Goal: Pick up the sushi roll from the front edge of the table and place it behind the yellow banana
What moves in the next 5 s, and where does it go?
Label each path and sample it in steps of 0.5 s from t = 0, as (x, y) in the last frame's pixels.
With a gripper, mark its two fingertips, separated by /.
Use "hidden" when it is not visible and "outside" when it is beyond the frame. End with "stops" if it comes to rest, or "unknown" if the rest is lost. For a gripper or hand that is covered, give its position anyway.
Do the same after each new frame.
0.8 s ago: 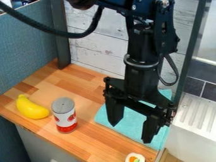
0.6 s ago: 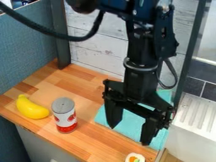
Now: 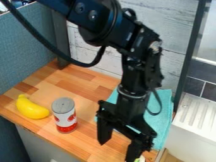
sushi roll: (135, 161) (135, 161) (135, 161) (135, 161) (139, 154) (105, 104) (71, 76) (54, 81) (47, 84) (40, 87) (39, 91)
robot gripper: (102, 144)/(129, 161) (108, 150)/(135, 161) (113, 156)/(141, 161) (114, 161)/(142, 161) (130, 151)/(145, 161) (96, 104)/(111, 110) (63, 78)/(77, 80) (46, 83)/(59, 83) (39, 86)/(53, 85) (33, 90)/(46, 87) (25, 85)/(46, 79)

